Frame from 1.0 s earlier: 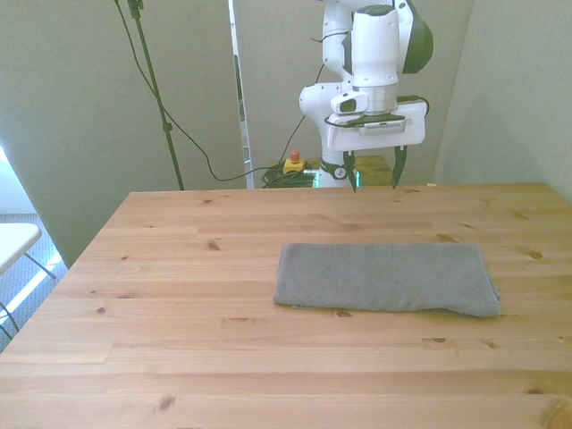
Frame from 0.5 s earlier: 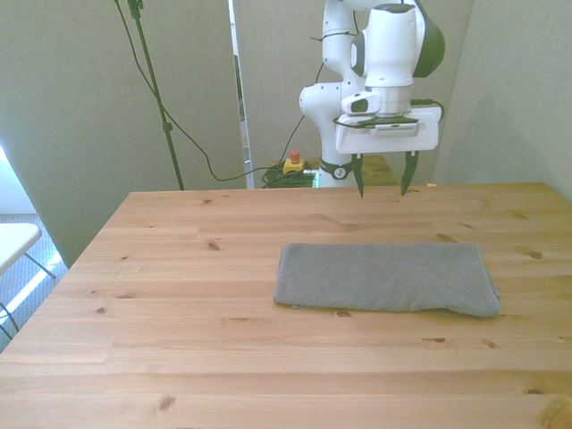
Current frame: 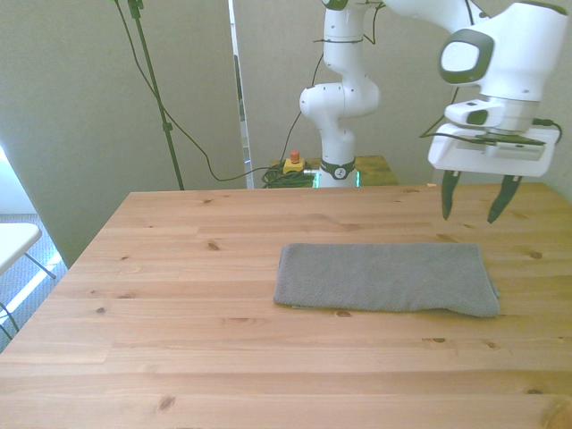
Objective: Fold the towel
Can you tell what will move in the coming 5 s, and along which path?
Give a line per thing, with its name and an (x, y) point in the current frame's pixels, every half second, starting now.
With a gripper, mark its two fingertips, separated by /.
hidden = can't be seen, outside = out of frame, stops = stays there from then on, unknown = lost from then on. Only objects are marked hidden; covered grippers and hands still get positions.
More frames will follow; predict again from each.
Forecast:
gray towel: (385, 277) (385, 277) (385, 277) (385, 277) (385, 277) (385, 277) (385, 277) (385, 277) (386, 275) (387, 273) (369, 270)
gripper: (451, 216)/(492, 220) (480, 250)/(518, 262) (479, 261)/(516, 274) (468, 265)/(505, 279) (453, 265)/(491, 280) (451, 265)/(489, 279) (454, 268)/(483, 278) (454, 271)/(468, 276) (459, 272)/(459, 272) (457, 257)/(458, 257) (430, 232)/(431, 232)

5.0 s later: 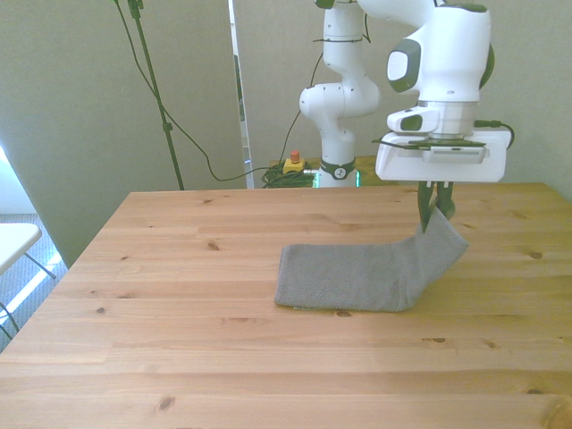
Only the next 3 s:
gray towel: (369, 270) (353, 263) (339, 266) (325, 270) (319, 272) stops
gripper: (430, 232)/(431, 232) (395, 211)/(395, 211) (348, 212)/(348, 212) (306, 231)/(307, 231) (302, 243)/(302, 243) (287, 231)/(303, 229) (292, 190)/(322, 188)

